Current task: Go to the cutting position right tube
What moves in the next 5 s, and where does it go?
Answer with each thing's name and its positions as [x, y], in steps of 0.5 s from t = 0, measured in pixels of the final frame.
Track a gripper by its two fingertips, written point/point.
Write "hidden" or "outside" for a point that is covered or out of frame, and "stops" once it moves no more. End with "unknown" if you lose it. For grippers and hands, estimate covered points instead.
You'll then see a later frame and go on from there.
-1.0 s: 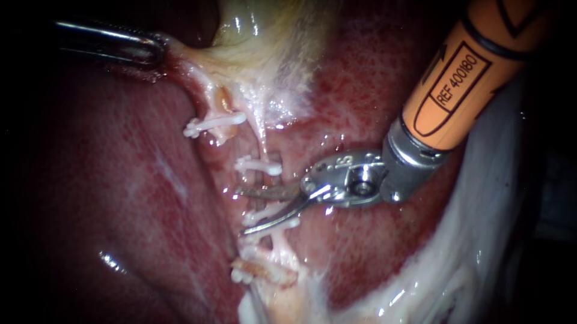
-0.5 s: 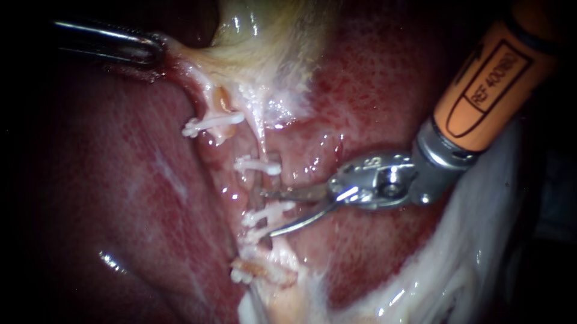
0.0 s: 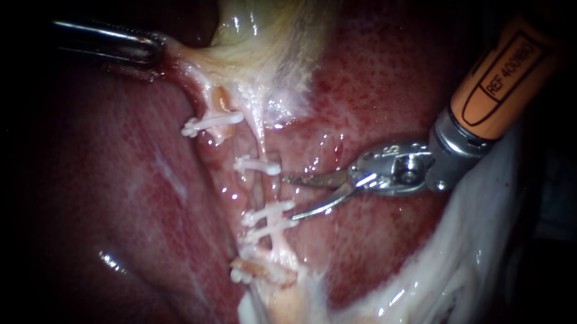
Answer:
thin tube with white clips: [271, 193] [270, 193] [269, 193] [256, 194] [245, 194] [247, 194] [267, 195] [260, 195] stops
right gripper: [283, 179]/[291, 219] [266, 184]/[272, 221] [250, 188]/[252, 224] [224, 198]/[236, 231] [203, 195]/[218, 227] [203, 192]/[218, 223] [222, 192]/[242, 222] [212, 192]/[228, 220] [201, 191]/[214, 219] stops

